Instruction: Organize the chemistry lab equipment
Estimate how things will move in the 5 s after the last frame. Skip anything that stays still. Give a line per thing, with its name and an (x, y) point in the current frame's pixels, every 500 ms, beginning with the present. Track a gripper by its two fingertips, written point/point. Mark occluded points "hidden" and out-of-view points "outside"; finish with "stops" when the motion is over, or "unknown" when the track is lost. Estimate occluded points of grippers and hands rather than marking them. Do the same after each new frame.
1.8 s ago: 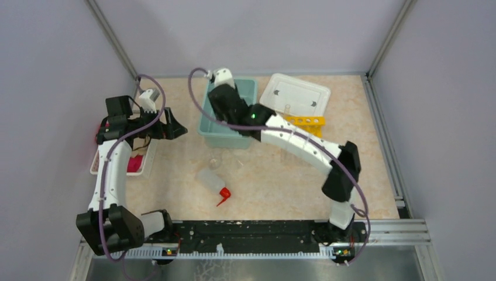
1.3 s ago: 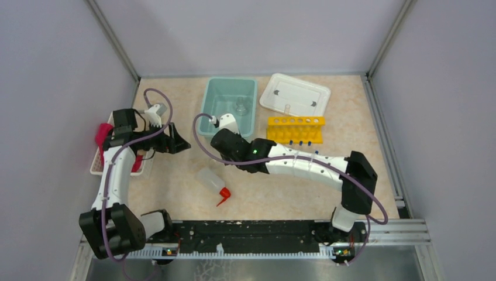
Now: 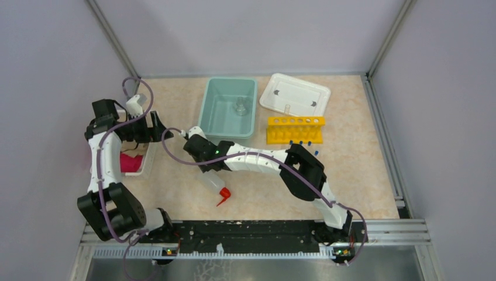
robot's right gripper: (203, 165)/(207, 162) (205, 161)/(207, 160) (206, 160)/(206, 160) (194, 135)/(194, 135) (205, 102)/(205, 102) (215, 117)/(215, 117) (213, 126)/(214, 126) (209, 127)/(214, 125) (207, 114)/(213, 111) (209, 172)/(222, 159) (211, 188)/(224, 175)

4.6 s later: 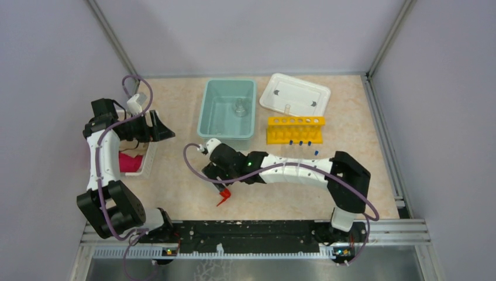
wash bottle with red spout: (214, 184) (214, 182) (214, 175) (222, 100) (226, 104) (226, 111) (230, 121) stops
robot's right gripper: (216, 182)/(228, 169) (213, 191)/(224, 179) (212, 183)/(220, 174) (224, 93)/(237, 88) (223, 110)/(234, 105) (227, 113)/(237, 108) (221, 110)/(236, 101) (222, 147)/(234, 139) (229, 171)/(241, 167) (226, 168)/(236, 165) (231, 162)/(234, 161)

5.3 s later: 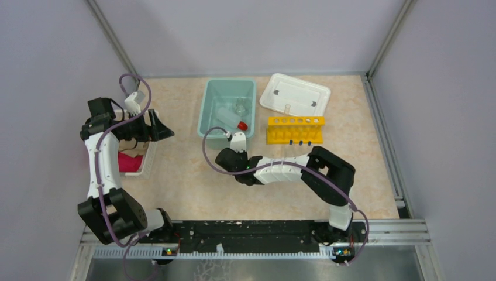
white bin lid: (295, 96) (295, 96) (295, 96) (295, 96) (295, 96) (295, 96) (295, 96) (296, 97) (295, 95) (296, 84) (297, 72)
robot's left gripper: (160, 133)/(173, 132) (161, 133)/(173, 132) (161, 133)/(173, 132) (161, 132)/(173, 132) (162, 132)/(174, 132) (162, 133)/(174, 132) (163, 133)/(174, 132) (163, 133)/(174, 132) (163, 133)/(174, 132) (164, 131)/(175, 131) (169, 112)/(181, 119)
robot's right gripper: (235, 162)/(235, 162) (231, 158)/(231, 158) (227, 115)/(228, 115) (228, 117)/(239, 116) (290, 79)/(300, 83) (322, 96)/(328, 100) (324, 110)/(329, 113) (326, 112)/(329, 114) (324, 111)/(324, 111) (329, 88)/(329, 89) (328, 78)/(328, 78)

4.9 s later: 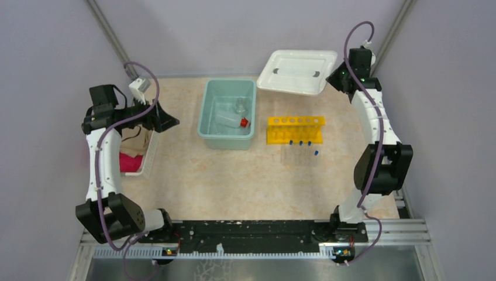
white bin lid: (297, 72) (294, 67) (291, 61) (267, 76) (252, 88) (250, 94) (248, 100) (235, 112) (228, 109) (216, 94) (212, 99)
robot's left gripper: (167, 115)/(179, 121) (184, 98)/(197, 115) (191, 93)/(202, 117) (200, 105)/(206, 126) (201, 104)/(206, 119) (206, 115)/(206, 127) (206, 113)/(207, 125) (209, 113)/(209, 121) (204, 115)/(205, 126) (203, 104)/(210, 114) (206, 107)/(210, 109)
robot's right gripper: (328, 79)/(329, 79) (330, 68)/(330, 68) (327, 66)/(327, 66) (304, 81)/(304, 81) (298, 88)/(298, 88) (297, 90)/(297, 90) (296, 92)/(296, 92) (281, 101)/(281, 101) (279, 85)/(291, 93) (292, 73)/(307, 82) (285, 89)/(300, 97)

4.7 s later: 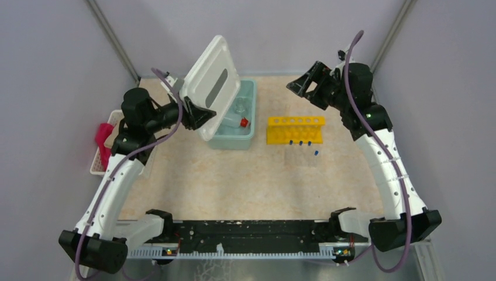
teal plastic bin: (227, 114) (228, 115) (232, 115) (238, 116) (242, 117) (242, 117) (241, 118) (233, 120) stops
white bin lid: (211, 87) (213, 109) (214, 110) (218, 109) (228, 110) (219, 101) (203, 94) (198, 95) (209, 106) (217, 116) (218, 115)
wash bottle with red spout: (232, 120) hidden hidden (238, 122) hidden (243, 123) (242, 123) hidden (234, 128) hidden (234, 128)
small clear glass beaker: (219, 126) hidden hidden hidden hidden (236, 134) (236, 134) (226, 134) hidden hidden hidden
clear funnel: (245, 123) hidden hidden hidden hidden (257, 122) (256, 122) hidden hidden hidden hidden
robot's left gripper: (208, 105)/(215, 111) (209, 118)/(211, 116) (207, 117)/(206, 116) (208, 115)/(206, 113) (217, 116)/(215, 114) (208, 107)/(205, 105) (190, 100)/(187, 99) (190, 102)/(187, 100) (204, 114)/(201, 112) (208, 124)/(205, 122) (206, 124)/(207, 123)
robot's right gripper: (288, 85)/(303, 94) (278, 93)/(293, 100) (269, 98)/(284, 104) (268, 99)/(283, 106) (263, 104)/(279, 110) (263, 112)/(279, 118) (264, 122)/(279, 125) (246, 137)/(261, 138) (243, 132)/(260, 132) (252, 118)/(269, 120) (253, 121)/(268, 124)

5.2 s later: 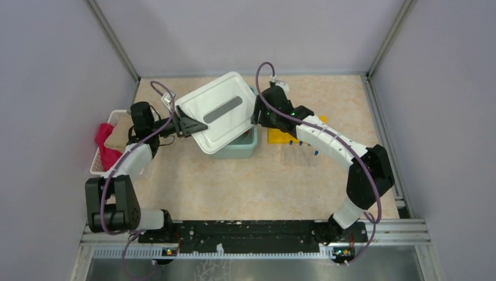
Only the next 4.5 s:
robot's left gripper: (206, 128)/(207, 126) (202, 133)/(208, 129) (193, 144)/(204, 143) (182, 126)/(195, 133) (186, 124)/(195, 128) (190, 128)/(196, 131) (194, 132)/(200, 136) (180, 115)/(189, 119) (180, 134)/(187, 136) (186, 131)/(194, 135)
robot's right gripper: (252, 119)/(266, 121) (251, 115)/(262, 118) (254, 110)/(263, 112) (256, 107)/(263, 109) (255, 106)/(262, 107) (251, 103)/(259, 104) (252, 99)/(260, 100) stops

